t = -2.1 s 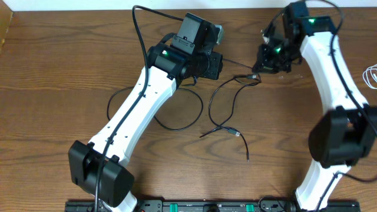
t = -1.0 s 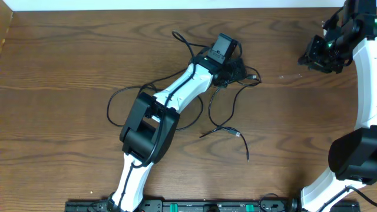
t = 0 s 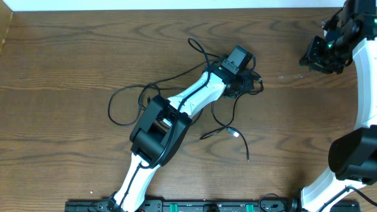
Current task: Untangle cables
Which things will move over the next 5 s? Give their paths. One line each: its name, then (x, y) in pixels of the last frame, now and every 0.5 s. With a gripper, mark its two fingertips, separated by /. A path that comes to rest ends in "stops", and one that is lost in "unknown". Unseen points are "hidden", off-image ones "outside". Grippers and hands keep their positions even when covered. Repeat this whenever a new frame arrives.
long black cable: (166, 100) (165, 99) (165, 98) (160, 93) (149, 92) (146, 96) (149, 97) (152, 96) (190, 91) (230, 88) (241, 89)
short black cable: (229, 117) (224, 112) (220, 109) (210, 112) (203, 114) (203, 115) (212, 110) (225, 102) (275, 78) (305, 67) (299, 65)
robot's left gripper: (248, 86)/(249, 85) (253, 62)/(254, 62) (256, 51)/(257, 51) outside outside outside (48, 4)/(49, 4) (72, 5)/(73, 4) (105, 23)/(106, 23) (134, 43)/(164, 40) (186, 72)/(212, 78)
robot's right gripper: (300, 63)/(308, 67) (271, 71)/(279, 73) (262, 63)/(270, 66) (259, 63)/(268, 66) (227, 66)/(240, 67) (185, 94)/(202, 87) (177, 117)/(192, 108) (192, 111)/(192, 111) (283, 42)/(283, 42) (317, 41)/(317, 41) (320, 35)/(320, 35)

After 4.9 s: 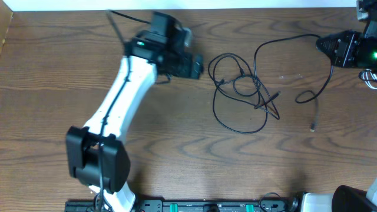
long black cable: (240, 89) (245, 90) (245, 90) (244, 92) (244, 93) (244, 93) (243, 94) (244, 93) stops
short black cable: (296, 75) (308, 27) (322, 32) (298, 51) (287, 61) (293, 79) (273, 86) (269, 78) (288, 66) (300, 60) (303, 59)
robot's left gripper: (179, 68)/(205, 72) (188, 66)/(213, 72) (186, 66)/(211, 72) (186, 64)/(212, 70) (186, 64)/(211, 70) (185, 63)/(210, 70) (185, 63)/(210, 69) (185, 63)/(210, 69) (190, 68)/(214, 75) (207, 75)/(228, 82) (238, 91)/(252, 96)
robot's right gripper: (318, 42)/(318, 42) outside outside outside (313, 9)/(313, 9) (332, 26)/(332, 26) (285, 51)/(285, 51) (283, 46)/(283, 46) (339, 1)/(339, 1) outside outside

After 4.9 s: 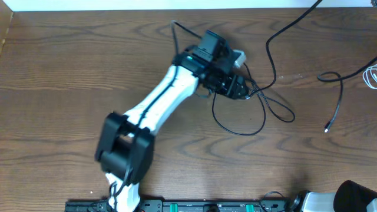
long black cable: (246, 95) (248, 95) (243, 95) (247, 96) (247, 97) (247, 97) (234, 86) (206, 80) (200, 80) stops
short black cable: (302, 60) (309, 56) (302, 59) (306, 60) (306, 61) (305, 61) (299, 59) (312, 60) (328, 41) (351, 30) (358, 36)
robot's left gripper: (235, 89)/(249, 94) (237, 51)/(253, 55) (222, 50)/(237, 50) (232, 75)/(253, 78) (248, 74)/(271, 78) (252, 79)/(267, 79) (228, 58)/(229, 58) (159, 64)/(160, 64) (157, 70)/(157, 69) stops

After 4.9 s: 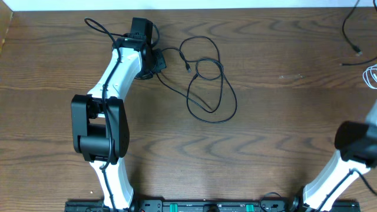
short black cable: (359, 37) (355, 32) (334, 41) (312, 49) (312, 50) (312, 48) (314, 38) (325, 29) (329, 26) (330, 28) (331, 30)
robot's right gripper: outside outside (370, 5)/outside (375, 3)/outside (343, 58)/(371, 74) (326, 81)/(332, 85) (355, 24)/(355, 24) outside (342, 12)/(364, 25) outside (332, 11)/(357, 24)

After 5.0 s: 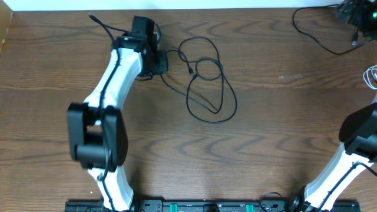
long black cable: (201, 81) (196, 84) (196, 84) (196, 84) (195, 86) (193, 89) (267, 74) (321, 99) (349, 132) (357, 133) (362, 136)
robot's left gripper: (159, 68)/(162, 68) (138, 61)/(167, 59) (131, 64)/(160, 60) stops
robot's right gripper: (332, 11)/(357, 24) (257, 35)/(280, 37) (209, 66)/(229, 54) (203, 74)/(218, 65) (206, 78)/(217, 73) (216, 78)/(216, 78) (293, 36)/(293, 36) outside outside outside outside

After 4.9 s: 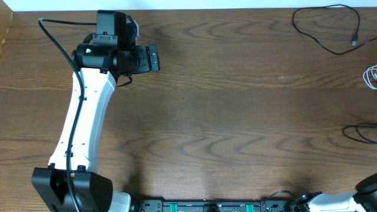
long black cable: (363, 133) (358, 143) (356, 148) stops
robot's left gripper: (130, 64)/(158, 60) (130, 61)/(158, 57) (130, 54)/(159, 50) (130, 54)/(159, 51) (130, 54)/(159, 51) (129, 54)/(158, 51) (129, 54)/(158, 51) (129, 54)/(158, 51) (129, 54)/(158, 51) (124, 55)/(154, 51) (98, 67)/(132, 61)
robot's right gripper: outside outside outside (314, 74)/(356, 66) (318, 81)/(362, 76) (307, 73)/(353, 62) (291, 111)/(329, 108) (285, 118)/(320, 117) stops

